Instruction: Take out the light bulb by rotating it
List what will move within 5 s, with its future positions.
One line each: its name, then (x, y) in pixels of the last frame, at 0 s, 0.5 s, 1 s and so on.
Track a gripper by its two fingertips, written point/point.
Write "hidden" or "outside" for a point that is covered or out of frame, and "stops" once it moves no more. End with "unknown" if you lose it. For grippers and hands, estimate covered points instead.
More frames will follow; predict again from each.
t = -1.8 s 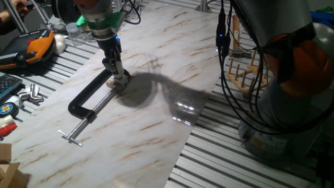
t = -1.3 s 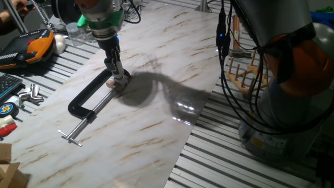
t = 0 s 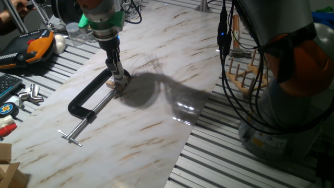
gripper: (116, 72)/(118, 65) (116, 73)/(118, 65) (116, 73)/(118, 64) (113, 72)/(118, 61) (111, 70)/(117, 58) (109, 68)/(118, 57) (108, 68)/(119, 57) (105, 68)/(121, 56) (105, 67)/(123, 57) (104, 66)/(124, 58) (104, 65)/(125, 60)

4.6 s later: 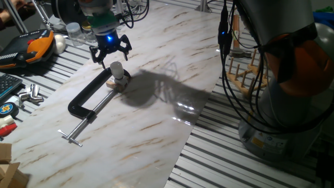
gripper: (104, 66)/(125, 59) (104, 65)/(125, 60) (104, 64)/(125, 61) (105, 63)/(124, 63) (107, 63)/(123, 64) (107, 61)/(122, 65) (108, 60)/(121, 66) (109, 59)/(120, 66) (110, 59)/(119, 67) (112, 58)/(118, 68) (113, 58)/(117, 69)

